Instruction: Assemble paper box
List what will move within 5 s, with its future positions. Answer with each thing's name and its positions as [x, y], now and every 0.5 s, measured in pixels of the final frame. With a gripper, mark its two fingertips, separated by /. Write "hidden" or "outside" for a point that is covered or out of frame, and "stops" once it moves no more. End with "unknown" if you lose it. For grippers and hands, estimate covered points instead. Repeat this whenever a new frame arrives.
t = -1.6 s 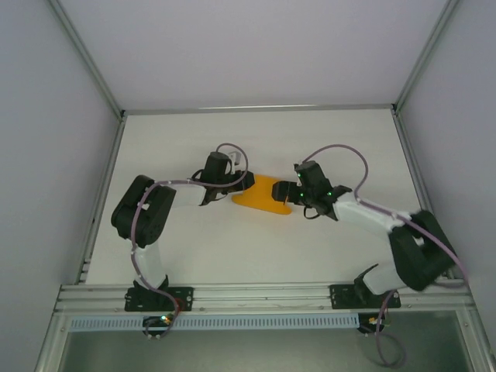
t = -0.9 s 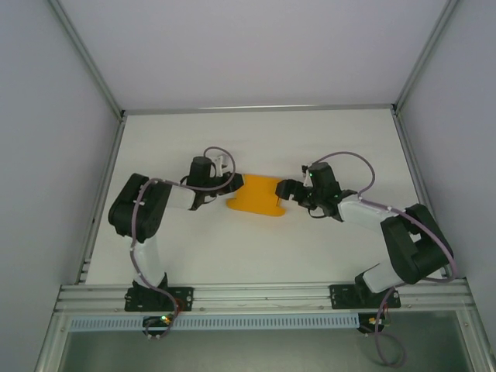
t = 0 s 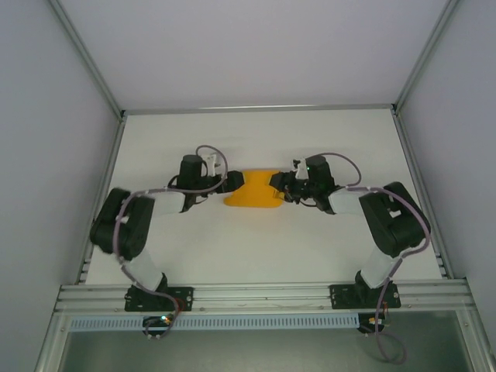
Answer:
orange paper box: [256, 188] [262, 190] [268, 192] [268, 192] [263, 197] [256, 203] [252, 207] stops
robot's left gripper: [230, 178]/[246, 176] [249, 186]/[259, 214] [247, 177]/[256, 203] [254, 184]/[258, 200] [248, 192]/[251, 204] [238, 197]/[241, 209] [238, 204]/[240, 215] [239, 203]/[242, 214] [241, 201]/[245, 211] stops
robot's right gripper: [268, 183]/[272, 188] [279, 179]/[282, 189] [279, 185]/[282, 195] [279, 185]/[282, 196] [287, 172]/[295, 196] [291, 166]/[307, 162] [272, 195]/[280, 187] [275, 191]/[275, 191] stops

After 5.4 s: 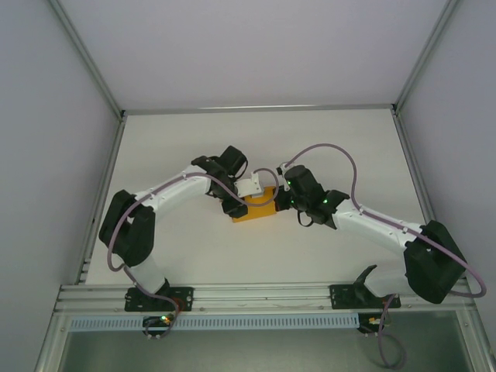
orange paper box: [253, 205] [251, 205] [250, 205] [248, 206] [246, 208] [244, 207] [243, 207] [241, 207] [241, 207] [242, 207] [245, 206]
robot's left gripper: [242, 199]/[245, 210] [242, 199]/[246, 210] [245, 184]/[254, 206] [212, 182]/[230, 194] [217, 203]/[222, 206] [216, 200]/[222, 203] [218, 200]/[218, 200] stops
robot's right gripper: [276, 193]/[276, 193] [277, 194]/[277, 194] [271, 194]/[271, 194] [271, 194]/[271, 194] [270, 195]/[270, 195] [269, 195]/[269, 195] [268, 197]/[268, 197] stops

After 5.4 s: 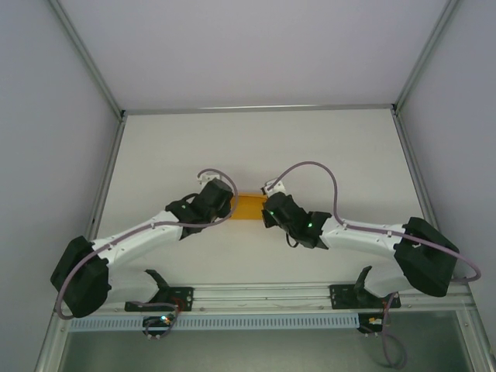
robot's left gripper: [222, 201]/[222, 201] [220, 198]/[220, 198] [220, 197]/[220, 197] [213, 200]/[224, 202] [198, 194]/[225, 193] [206, 204]/[218, 199] [218, 199]/[220, 199] [225, 193]/[227, 192] [202, 185]/[227, 181] [142, 182]/[169, 169] [139, 191]/[166, 178]
robot's right gripper: [269, 203]/[269, 203] [254, 206]/[279, 194] [263, 179]/[289, 175] [261, 187]/[283, 186] [258, 188]/[277, 188] [258, 188]/[273, 188] [260, 188]/[263, 187] [267, 184]/[268, 183] [254, 184]/[277, 179] [248, 203]/[249, 176] [252, 202]/[250, 191]

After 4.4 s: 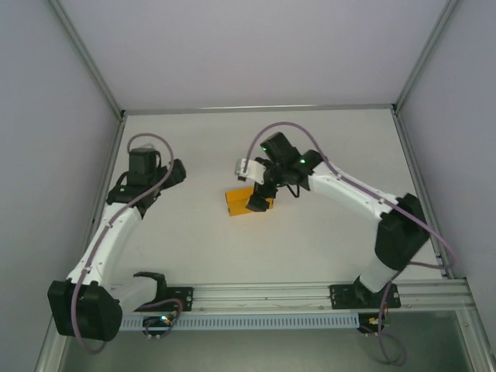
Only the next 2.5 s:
orange paper box: [250, 200] [250, 200] [255, 191] [266, 202] stops
robot's left gripper: [150, 176]/[177, 165] [139, 191]/[166, 178] [138, 194]/[164, 180] [133, 193]/[160, 181] [134, 191]/[161, 183] [139, 178]/[166, 172]
robot's right gripper: [248, 202]/[253, 174] [251, 205]/[248, 186] [260, 192]/[259, 181] [270, 219]/[271, 191] [327, 183]/[355, 175] [328, 171]/[354, 169]

